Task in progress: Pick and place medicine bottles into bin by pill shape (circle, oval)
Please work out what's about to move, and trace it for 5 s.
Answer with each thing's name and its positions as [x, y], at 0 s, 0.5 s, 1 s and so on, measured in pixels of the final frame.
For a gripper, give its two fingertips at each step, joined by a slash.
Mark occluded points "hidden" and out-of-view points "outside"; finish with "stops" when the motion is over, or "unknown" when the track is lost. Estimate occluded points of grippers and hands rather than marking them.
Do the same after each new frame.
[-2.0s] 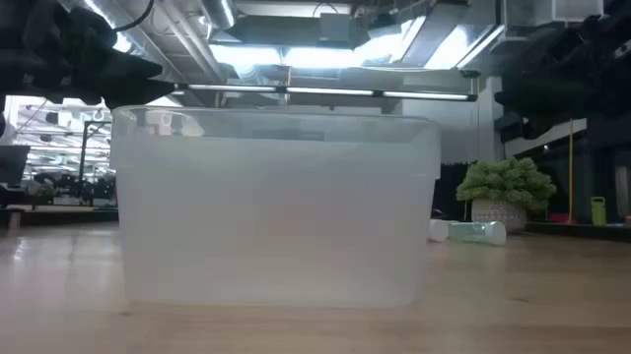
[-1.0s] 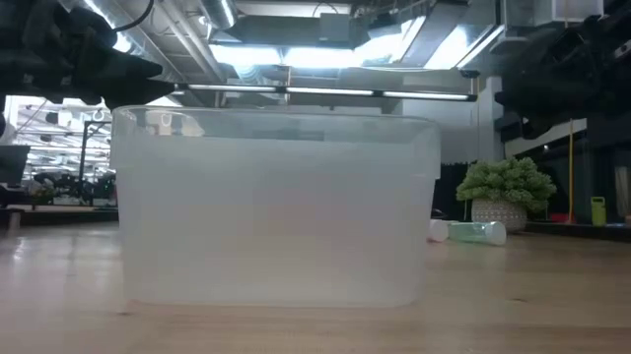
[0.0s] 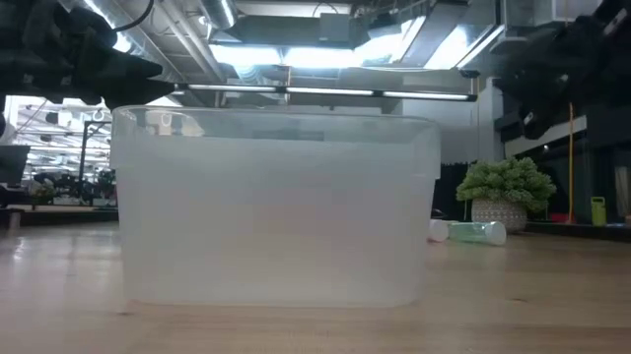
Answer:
robot's left gripper: [174, 87]/[163, 72] [174, 87]/[163, 72] [174, 87]/[163, 72] [174, 87]/[163, 72] [174, 87]/[163, 72] [174, 87]/[163, 72] [176, 90]/[167, 78] [151, 152]/[152, 142] [145, 167]/[145, 165] [140, 193]/[141, 199] [220, 195]/[224, 192]
robot's right gripper: [509, 60]/[495, 82] [475, 43]/[465, 64] [416, 64]/[420, 74] [386, 84]/[392, 92] [398, 113]/[405, 120] [397, 109]/[403, 117] [397, 110]/[403, 116] [392, 107]/[398, 114] stops

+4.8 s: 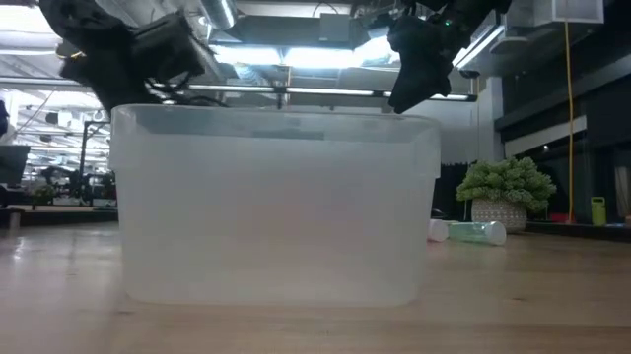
orange medicine bottle: hidden hidden [121, 217] hidden hidden hidden [414, 231] [420, 232] stops
robot's left gripper: [194, 202]/[199, 203] [154, 189]/[159, 188] [50, 193]/[47, 190] [209, 215]/[207, 214] [226, 184]/[224, 181] [274, 219]/[273, 221] [284, 143]/[284, 139] [200, 99]/[196, 88] [173, 95]/[170, 85] [171, 83]/[166, 71] [172, 88]/[162, 76]

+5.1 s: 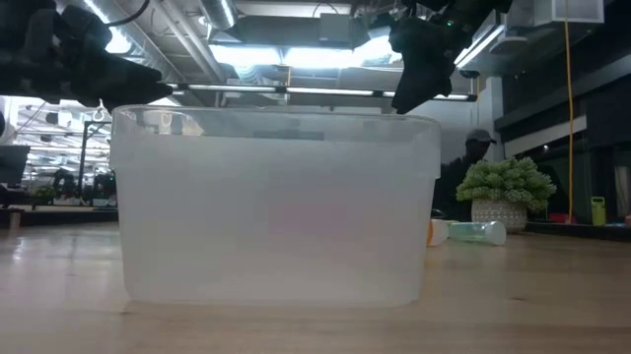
robot's right gripper: [394, 107]/[399, 114] [394, 107]/[399, 114] [393, 109]/[400, 116] [420, 164]/[430, 170] [441, 194]/[446, 199] [442, 204]/[448, 207] [442, 230]/[447, 230] [438, 236]/[444, 236] [418, 218]/[423, 220] [342, 108]/[341, 117] [341, 55]/[329, 70]

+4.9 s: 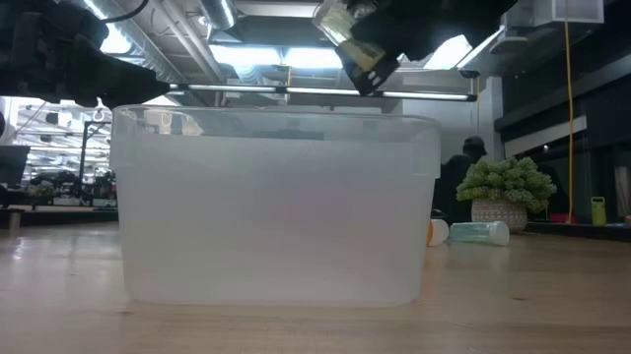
green medicine bottle: [479, 233] [479, 233] [479, 233] [479, 233] [479, 233] [479, 233] [479, 233] [479, 233] [479, 233] [479, 233] [448, 205]
yellow medicine bottle: [349, 35] [327, 67] [309, 92] hidden hidden hidden hidden hidden hidden hidden hidden
robot's right gripper: [351, 39]/[338, 55] [312, 88]/[302, 104] [311, 84]/[300, 102] [312, 86]/[301, 105] [400, 97]/[393, 114] [463, 142]/[471, 147] [455, 154]/[470, 159] [453, 184]/[473, 187] [475, 238]/[494, 232] [472, 244]/[489, 239] [475, 227]/[483, 224]

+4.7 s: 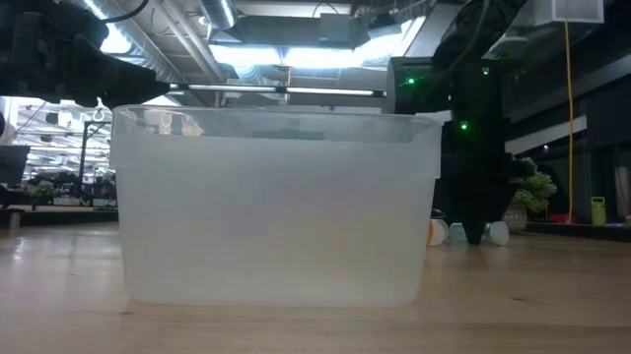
green medicine bottle: [479, 233] [428, 187] [376, 141] [324, 94] [312, 155] [317, 260] [330, 264] stops
robot's right gripper: [473, 243]/[485, 240] [449, 200]/[456, 198] [329, 116]/[329, 128] [326, 94]/[318, 112] [308, 85]/[297, 109] [307, 86]/[293, 118] [350, 79]/[341, 102] [459, 144]/[469, 139] [427, 151]/[441, 151] [409, 195]/[425, 199] [407, 220]/[424, 222]

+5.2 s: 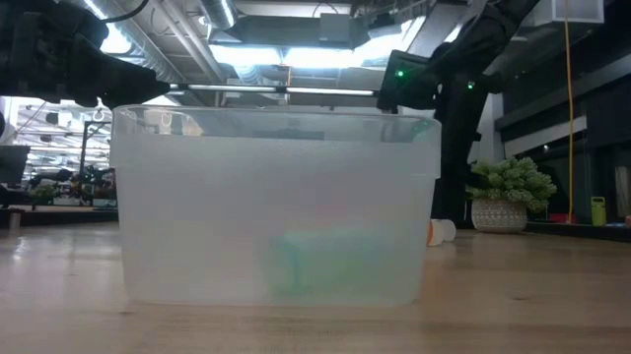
pink medicine bottle: [432, 230] hidden hidden [350, 146] [323, 128] [318, 130] hidden hidden hidden hidden hidden
robot's right gripper: [411, 232]/[427, 233] [419, 235]/[429, 235] [376, 190]/[383, 192] [324, 122]/[325, 134] [319, 123]/[312, 139] [305, 107]/[297, 128] [305, 107]/[296, 131] [332, 114]/[326, 133] [392, 173]/[401, 174] [400, 202]/[419, 206] [405, 220]/[426, 224]

